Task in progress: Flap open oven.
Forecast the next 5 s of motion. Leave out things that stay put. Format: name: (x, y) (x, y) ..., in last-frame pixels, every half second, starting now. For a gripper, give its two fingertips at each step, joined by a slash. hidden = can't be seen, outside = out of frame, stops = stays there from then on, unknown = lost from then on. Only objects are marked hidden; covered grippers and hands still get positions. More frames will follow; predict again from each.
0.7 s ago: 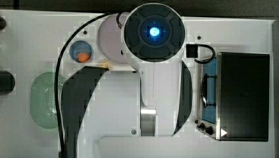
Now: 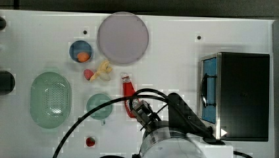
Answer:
blue oven door with black handle: (209, 90) (209, 90) (209, 90) (209, 90) (209, 90) (209, 90) (208, 90) (207, 90) (202, 90) (191, 89) (189, 89)
gripper: (167, 134)/(148, 110) (162, 117)/(155, 109) (179, 111)/(173, 104) (207, 98)/(199, 95) (221, 93)/(213, 92) (219, 97)/(211, 96) (216, 94)/(209, 93) (213, 92)/(206, 92) (197, 91)/(191, 91) (181, 91)/(175, 92) (173, 93)/(167, 93)

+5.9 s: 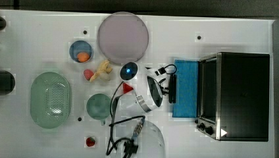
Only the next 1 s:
gripper: (165, 93)/(159, 92) (152, 73)/(147, 69) (163, 70)/(156, 63)

